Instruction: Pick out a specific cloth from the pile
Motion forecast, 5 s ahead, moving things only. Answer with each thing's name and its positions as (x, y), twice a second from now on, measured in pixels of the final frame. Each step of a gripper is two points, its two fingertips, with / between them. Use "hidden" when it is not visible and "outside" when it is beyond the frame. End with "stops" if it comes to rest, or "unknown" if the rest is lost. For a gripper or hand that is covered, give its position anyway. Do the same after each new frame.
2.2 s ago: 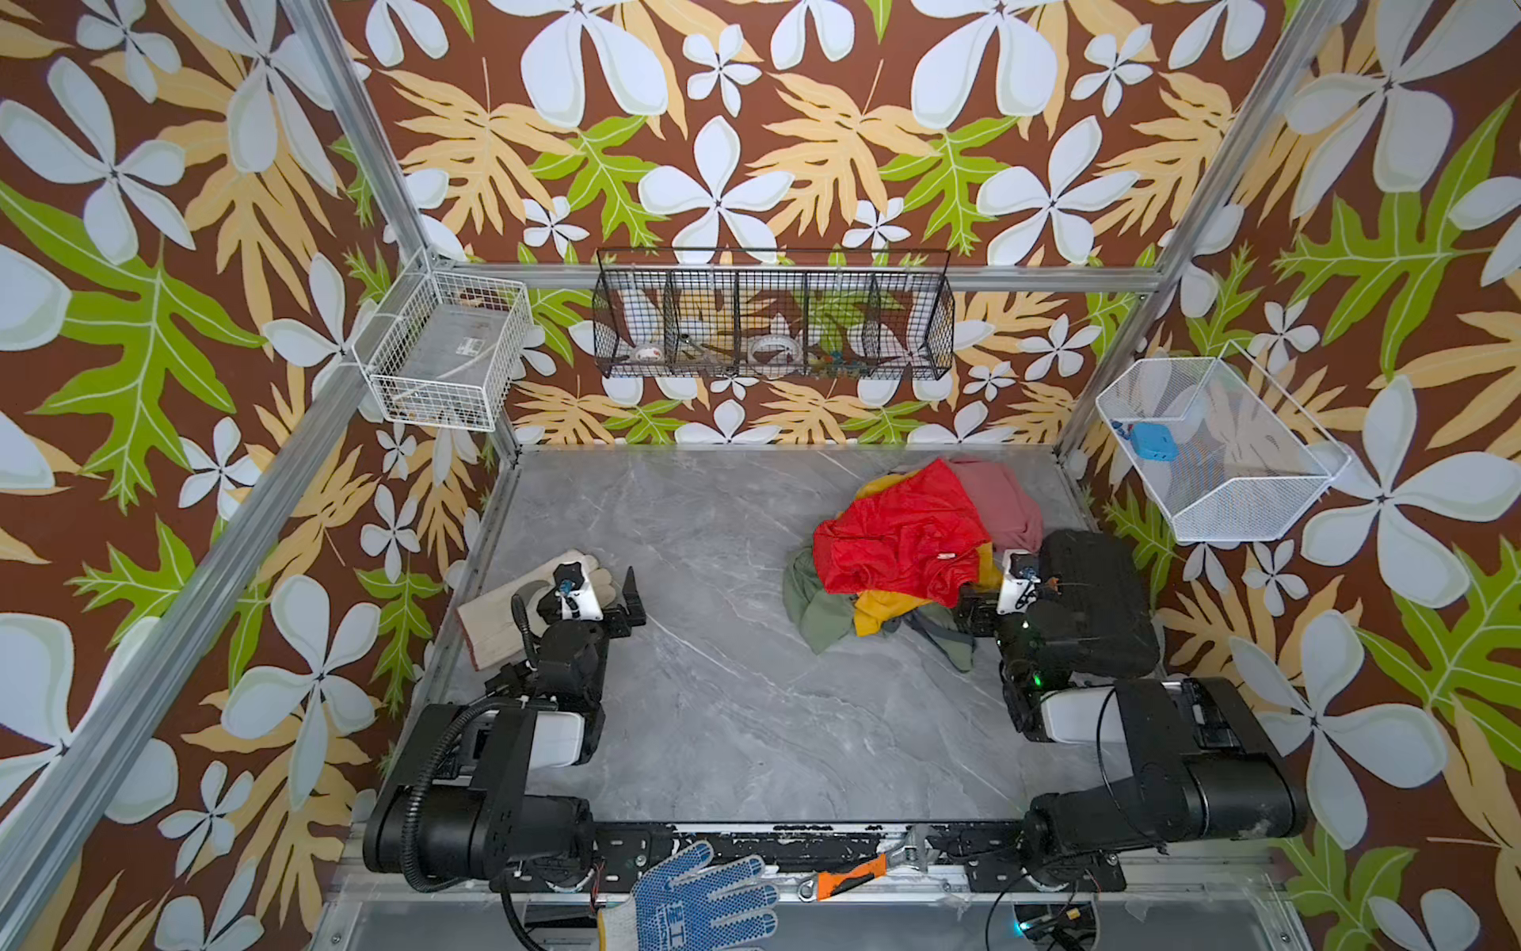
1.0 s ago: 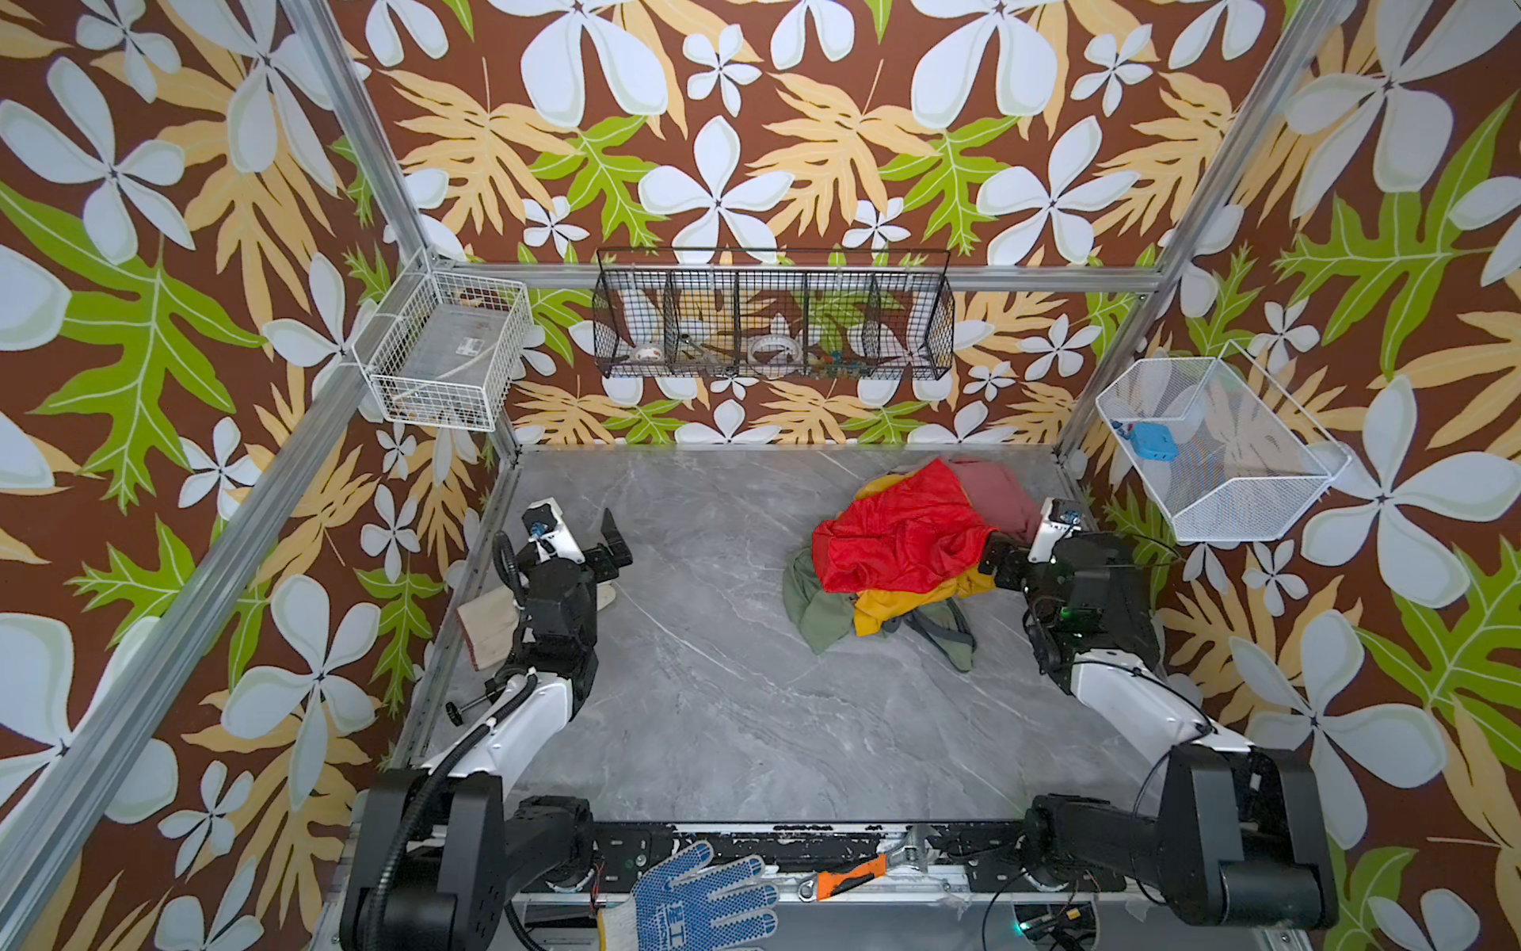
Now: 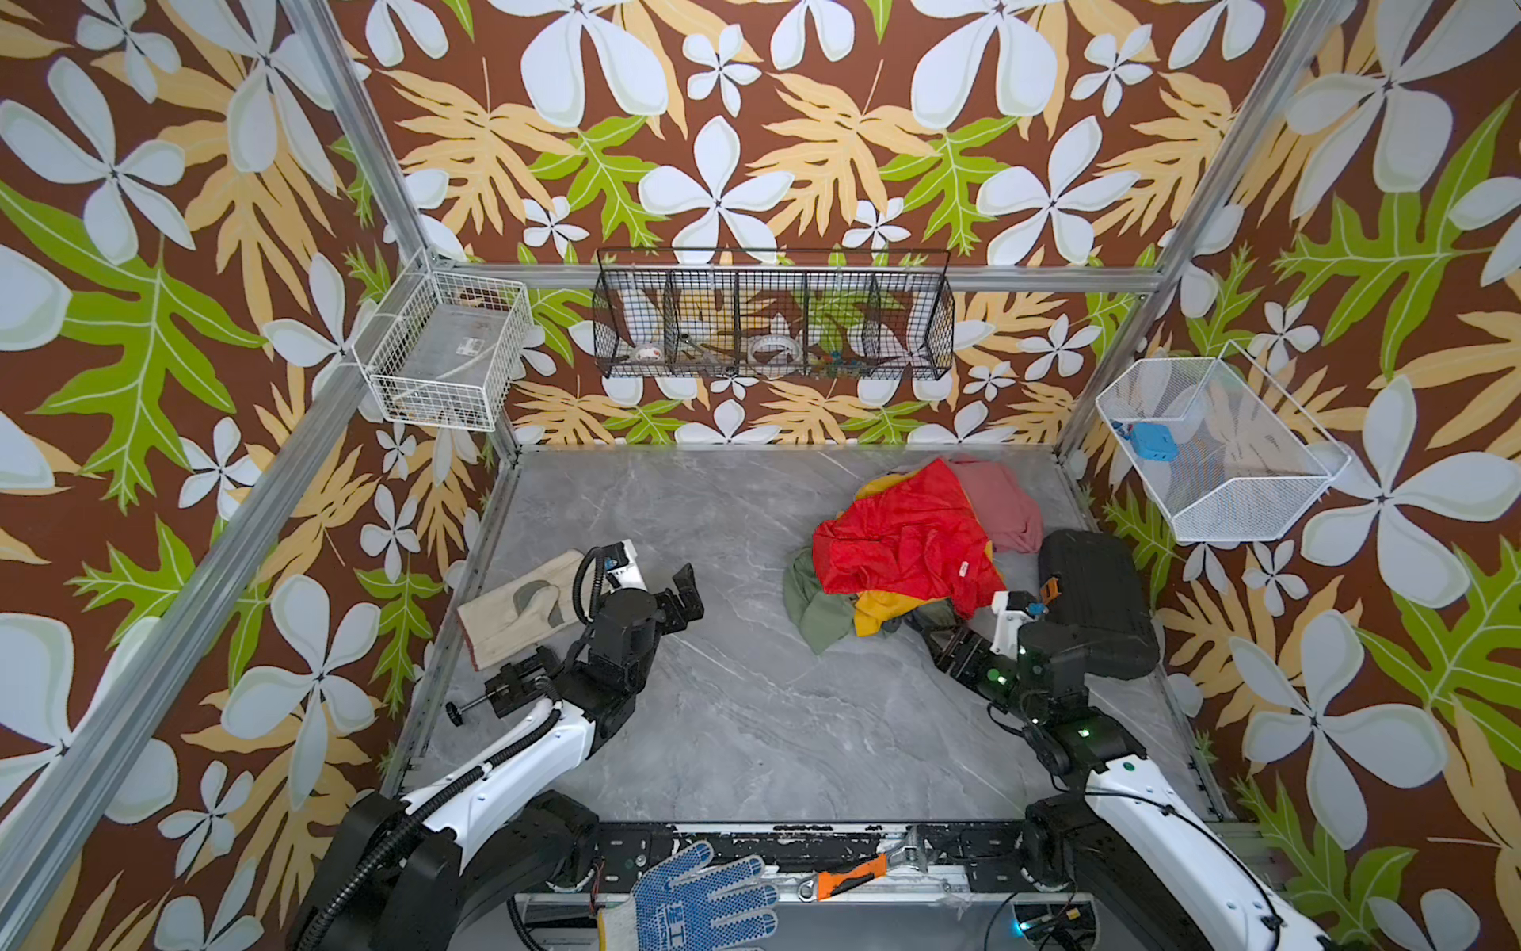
robot's left gripper: (633, 583)/(690, 568) (641, 584)/(697, 570) (640, 585)/(695, 570) (636, 590)/(691, 571) (633, 593)/(688, 575) (631, 599)/(686, 581) (631, 601)/(686, 583) (676, 585)/(733, 577) (803, 554)/(852, 572) (868, 566)/(906, 587) (894, 582)/(916, 594)
robot's right gripper: (924, 630)/(950, 647) (887, 618)/(909, 633) (877, 600)/(897, 610) (876, 610)/(900, 622) (872, 599)/(899, 611) (874, 598)/(899, 608) (885, 600)/(887, 601) (894, 576)/(895, 577) (899, 557)/(900, 557) (907, 569)/(908, 570) (909, 572)/(910, 573)

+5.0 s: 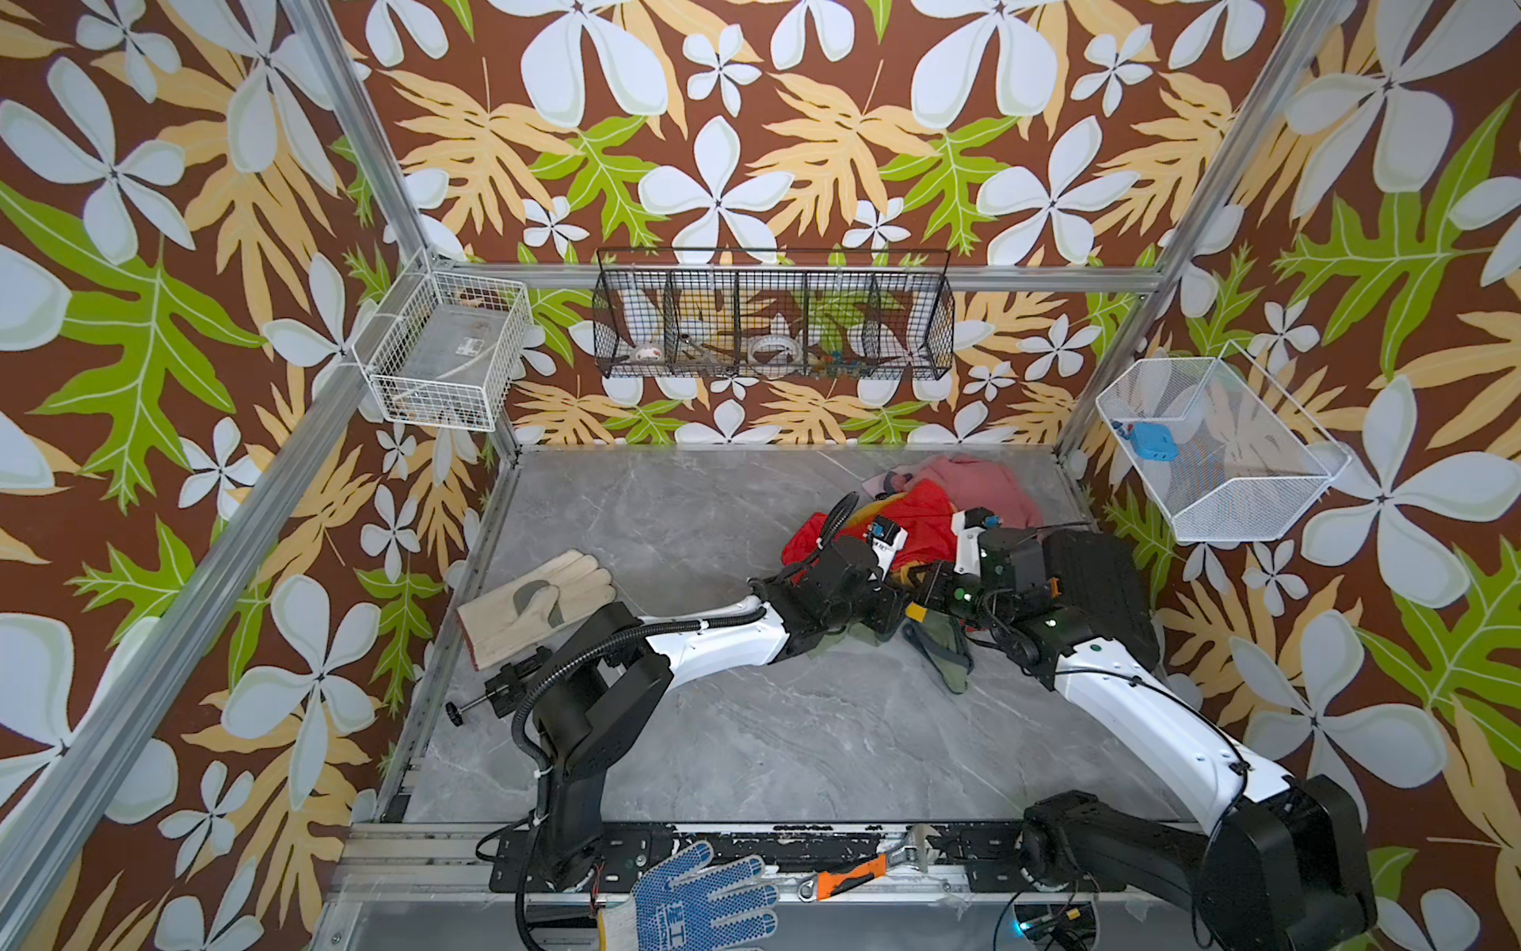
yellow cloth: (910, 566) (910, 566) (910, 566) (910, 566) (910, 568) (910, 574) (909, 580) (908, 587) (925, 582) (941, 577) (929, 568)
red cloth: (896, 535) (896, 535) (896, 535) (896, 535) (896, 539) (896, 546) (900, 557) (903, 567) (913, 568) (923, 568) (930, 575)
olive green cloth: (875, 616) (875, 616) (875, 616) (875, 616) (875, 616) (874, 621) (871, 640) (868, 660) (869, 676) (870, 689) (870, 689)
robot's left gripper: (892, 582)/(916, 594) (907, 589)/(909, 590) (898, 583)/(910, 588) (882, 584)/(924, 601) (910, 587)/(918, 591) (907, 590)/(911, 592) (916, 605)/(920, 606) (927, 584)/(930, 586) (961, 561)/(964, 563) (971, 494)/(975, 495) (970, 526)/(974, 528)
robot's right gripper: (910, 572)/(911, 573) (913, 571)/(915, 572) (914, 570)/(916, 570) (912, 573)/(913, 573) (913, 574)/(914, 574) (922, 555)/(953, 570) (920, 568)/(948, 583) (939, 569)/(943, 572) (964, 566)/(967, 568) (976, 520)/(1015, 538) (992, 518)/(1041, 535)

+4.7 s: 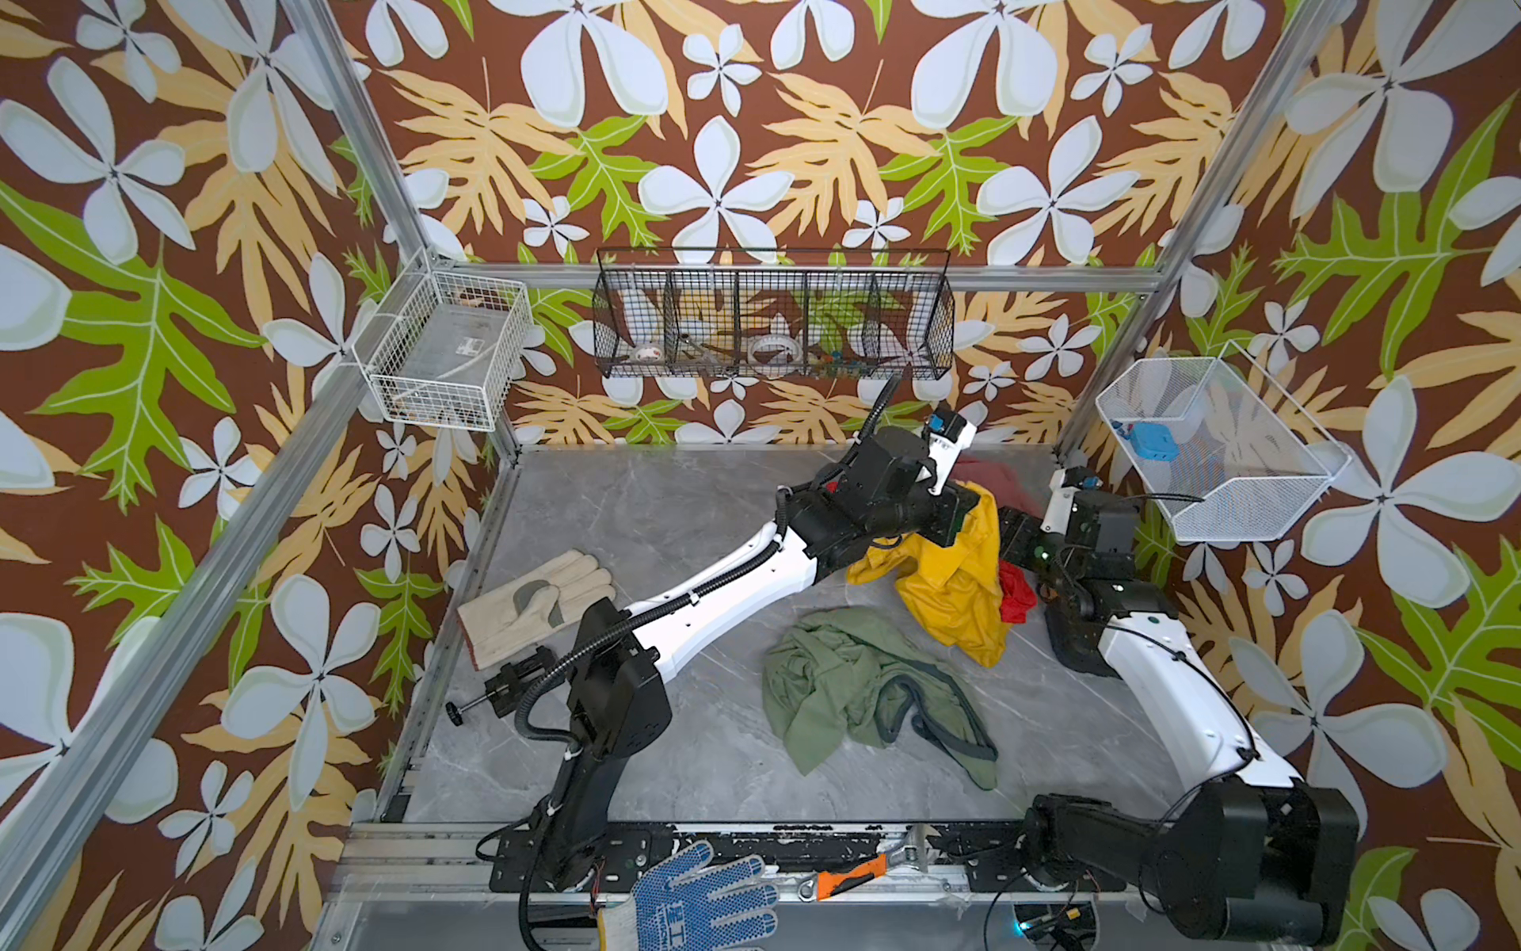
yellow cloth: (941, 573) (919, 564) (884, 543) (796, 518) (691, 519) (687, 533) (679, 531) (689, 547) (703, 565) stops
red cloth: (927, 568) (932, 582) (927, 602) (907, 599) (890, 569) (896, 563) stops
olive green cloth: (870, 689) (870, 689) (870, 689) (870, 689) (871, 684) (875, 654) (881, 644) stops
robot's left gripper: (978, 499)/(982, 501) (953, 501)/(957, 503) (935, 451)/(939, 453) (795, 418)/(800, 419) (700, 430)/(705, 430) (672, 444)/(676, 444) (659, 447)/(663, 447) (676, 470)/(680, 470) (683, 538)/(686, 537) (682, 597)/(686, 596) (661, 622)/(706, 607)
robot's right gripper: (986, 516)/(1030, 534) (990, 531)/(1038, 547) (983, 537)/(1033, 548) (903, 596)/(936, 589) (862, 681)/(877, 678) (883, 632)/(896, 632) (910, 589)/(925, 590) (912, 582)/(944, 583) (912, 572)/(946, 573) (913, 576)/(948, 577) (922, 573)/(963, 573)

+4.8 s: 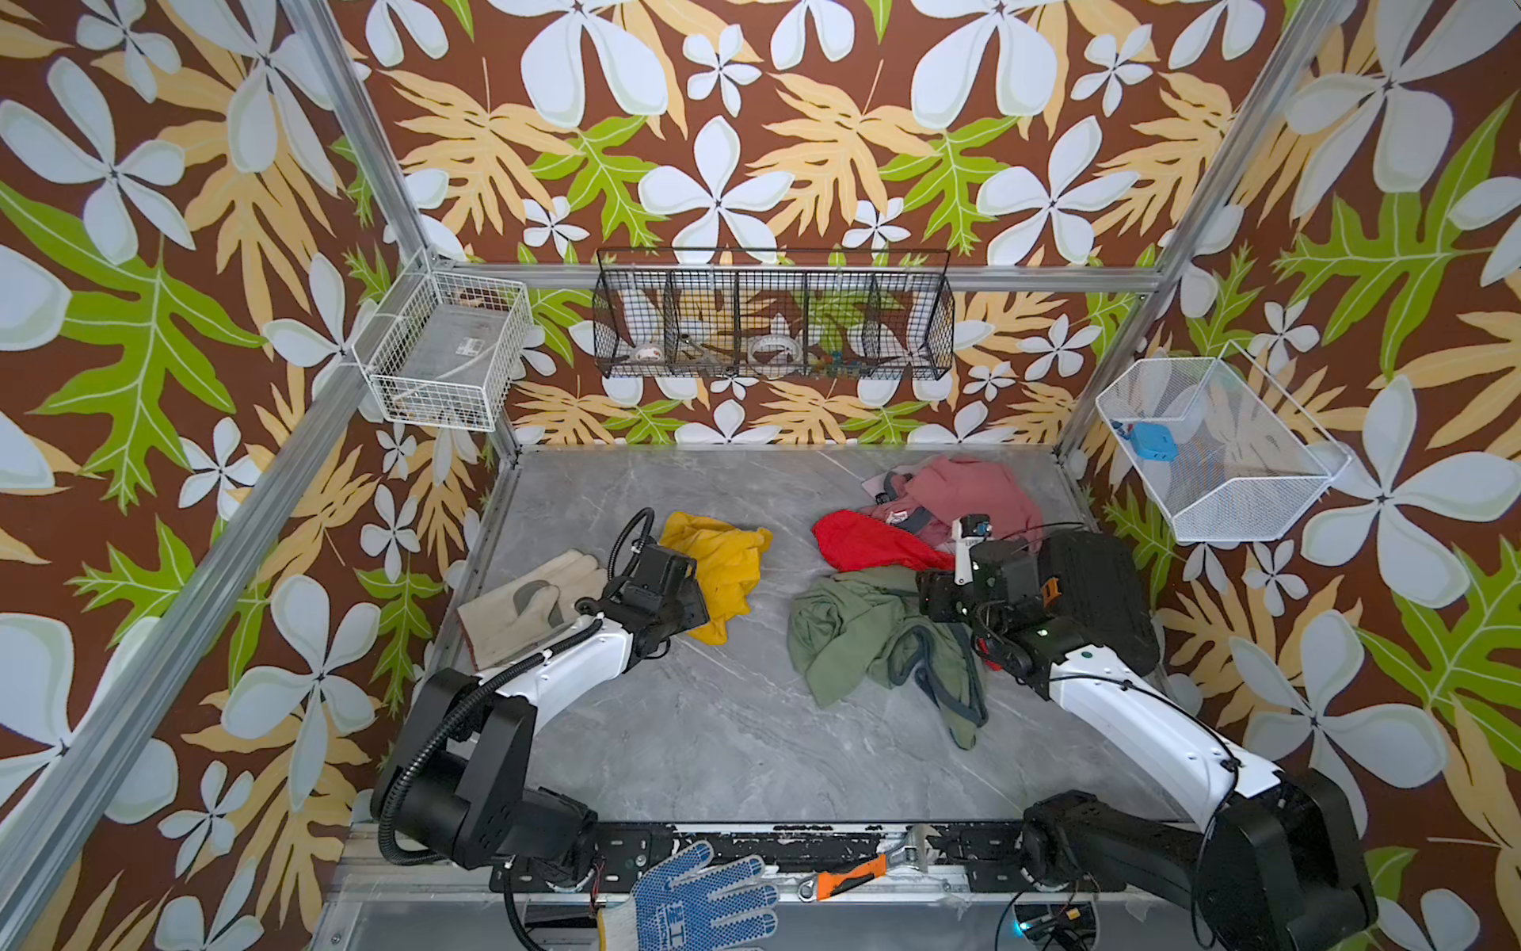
yellow cloth: (706, 571) (706, 571) (706, 571) (709, 572) (705, 564) (696, 547) stops
robot's left gripper: (666, 613)/(701, 600) (647, 598)/(703, 578) (658, 559)/(719, 552) (694, 565)/(732, 569) (701, 573)/(718, 574) (699, 544)/(716, 546) (669, 541)/(722, 545) (633, 550)/(694, 545) (579, 580)/(644, 566) (541, 622)/(604, 600) (551, 606)/(615, 590)
robot's right gripper: (918, 576)/(957, 576) (930, 567)/(974, 568) (925, 565)/(970, 564) (916, 569)/(960, 565) (921, 572)/(966, 568) (931, 575)/(979, 572) (953, 583)/(1009, 578) (970, 587)/(1026, 589) (966, 586)/(1017, 586) stops

